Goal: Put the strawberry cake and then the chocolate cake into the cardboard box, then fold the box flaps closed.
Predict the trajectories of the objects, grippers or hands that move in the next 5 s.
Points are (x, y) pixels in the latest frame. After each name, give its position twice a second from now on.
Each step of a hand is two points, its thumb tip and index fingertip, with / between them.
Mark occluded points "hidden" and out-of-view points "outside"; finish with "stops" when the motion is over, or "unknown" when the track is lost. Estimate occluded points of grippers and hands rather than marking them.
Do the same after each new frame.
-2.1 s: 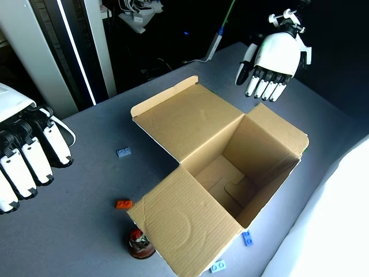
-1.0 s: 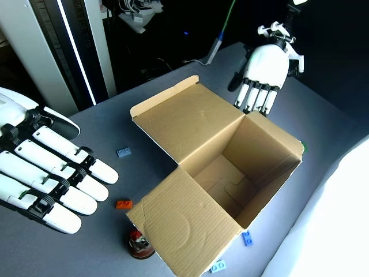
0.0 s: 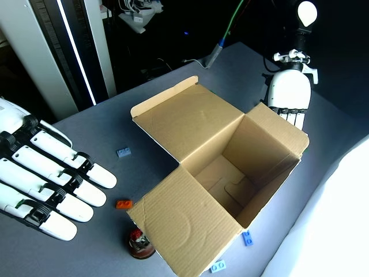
strawberry cake: hidden hidden hidden hidden hidden hidden hidden hidden (302, 108) (307, 103) (299, 100)
left robot hand: (69, 147)/(115, 184) (70, 148)/(115, 185) (70, 148)/(116, 184) (71, 148)/(116, 183) (71, 148)/(117, 183) (72, 148)/(116, 184) (71, 148)/(116, 184) (70, 150)/(117, 184) (69, 151)/(117, 184) (69, 152)/(115, 187) (71, 152)/(114, 193)
right robot hand: (263, 110)/(271, 134) (259, 115)/(264, 136) (259, 120)/(260, 138) (258, 123)/(259, 140) (257, 125)/(257, 141) (259, 120)/(261, 136) (268, 111)/(273, 127) (280, 109)/(289, 123) (292, 107)/(303, 121) (296, 101)/(305, 116) (287, 97)/(293, 112)

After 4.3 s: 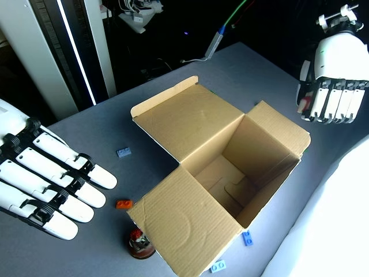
strawberry cake: (311, 104) (303, 101) (294, 98) (286, 98) (275, 113) (258, 133) (247, 143) (213, 177) (210, 194) stops
left robot hand: (68, 152)/(115, 185) (70, 152)/(114, 191) (73, 152)/(113, 197) (76, 152)/(114, 201) (79, 154)/(117, 208) (87, 164)/(115, 235) (101, 164)/(124, 238) (104, 186)/(124, 264) (115, 200)/(140, 271) (115, 212)/(155, 268) (124, 212)/(164, 270)
right robot hand: (299, 103)/(310, 117) (291, 99)/(298, 114) (282, 95)/(285, 110) (273, 94)/(268, 113) (261, 107)/(246, 130) (244, 124)/(227, 148) (234, 133)/(216, 160) (228, 133)/(215, 182) (240, 124)/(246, 187) (263, 101)/(285, 158) (272, 81)/(299, 131)

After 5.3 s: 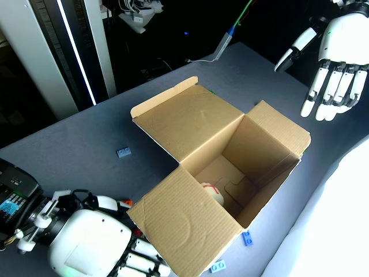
strawberry cake: (210, 196) (210, 196) (210, 196) (210, 196) (210, 196) (210, 196) hidden (210, 196) hidden (231, 198) (232, 197)
chocolate cake: (141, 244) (140, 241) (138, 238) (135, 234) (106, 258) (146, 246) hidden hidden hidden hidden hidden
left robot hand: (132, 210)/(170, 272) (132, 214)/(164, 264) (132, 218)/(158, 256) (129, 219)/(153, 250) (103, 244)/(123, 270) (138, 229)/(178, 269) (189, 176)/(237, 206) (214, 144)/(251, 157) (207, 140)/(263, 163) (193, 135)/(277, 164) (181, 147)/(265, 198)
right robot hand: (276, 70)/(304, 115) (264, 72)/(284, 113) (251, 74)/(265, 111) (241, 76)/(251, 111) (238, 77)/(247, 113) (238, 78)/(246, 114) (237, 80)/(245, 114) (236, 81)/(245, 114) (237, 82)/(244, 115) (237, 82)/(245, 115) (243, 80)/(257, 112)

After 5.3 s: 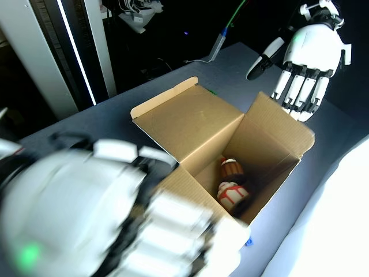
cardboard box with flaps: (217, 171) (213, 174) (212, 174) (212, 174) (214, 166) (219, 160) (219, 161) (220, 163) (219, 160) (219, 160) (221, 157)
left robot hand: (175, 164)/(248, 235) (126, 203)/(164, 276) (123, 205)/(150, 256) (142, 195)/(170, 258) (167, 162)/(199, 241) (184, 130)/(231, 174) (184, 139)/(228, 177) (183, 140)/(226, 183) (158, 145)/(197, 213) (112, 175)/(138, 242) (115, 171)/(143, 238)
right robot hand: (248, 78)/(269, 109) (237, 81)/(254, 125) (226, 89)/(237, 132) (221, 96)/(231, 138) (221, 98)/(231, 140) (242, 93)/(259, 136) (256, 90)/(276, 131) (244, 85)/(254, 121) (219, 75)/(221, 107) (202, 71)/(203, 97) (192, 66)/(197, 87)

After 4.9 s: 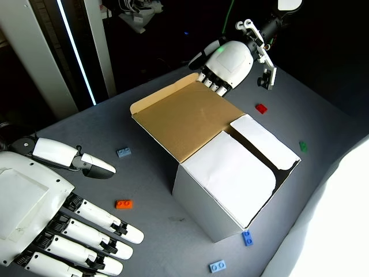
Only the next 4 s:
cardboard box with flaps: (219, 159) (227, 148) (237, 168) (237, 176) stops
left robot hand: (115, 171)/(143, 238) (115, 170)/(144, 237) (117, 169)/(145, 236) (117, 169)/(145, 235) (116, 169)/(144, 234) (116, 170)/(142, 234) (114, 175)/(130, 227) (112, 180)/(118, 220) (111, 184)/(108, 215)
right robot hand: (190, 68)/(194, 89) (197, 59)/(206, 80) (214, 81)/(228, 118) (221, 104)/(238, 147) (225, 109)/(246, 153) (240, 102)/(264, 144) (242, 89)/(256, 121) (245, 77)/(248, 98) (247, 66)/(242, 79)

